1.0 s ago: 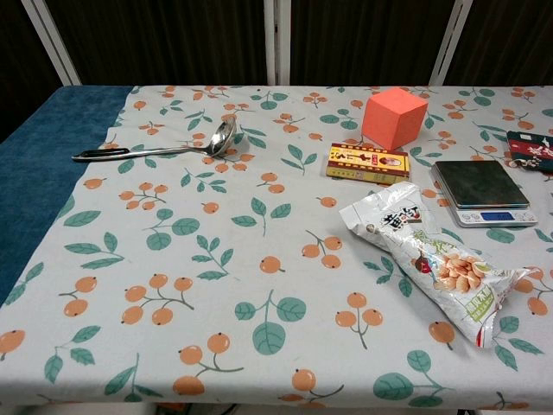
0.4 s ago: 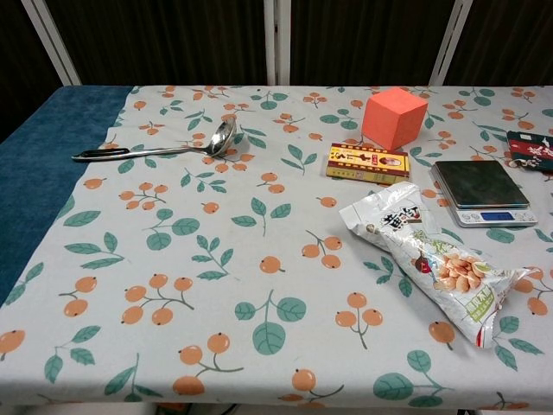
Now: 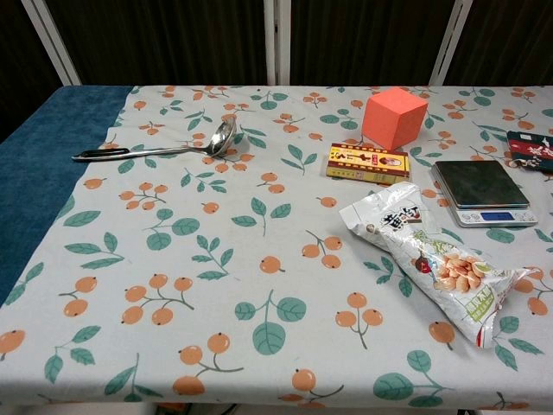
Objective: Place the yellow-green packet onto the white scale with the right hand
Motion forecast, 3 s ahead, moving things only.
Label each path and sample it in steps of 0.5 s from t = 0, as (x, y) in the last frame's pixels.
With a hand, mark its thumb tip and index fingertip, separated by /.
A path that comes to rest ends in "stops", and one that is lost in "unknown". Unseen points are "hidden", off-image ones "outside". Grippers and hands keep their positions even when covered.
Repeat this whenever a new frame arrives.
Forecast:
yellow-green crumpled packet: hidden hidden hidden hidden (551, 154) (501, 164) (496, 172)
right robot hand: outside outside outside outside (551, 167)/(551, 134) (507, 175)/(493, 144) (501, 182)/(448, 106)

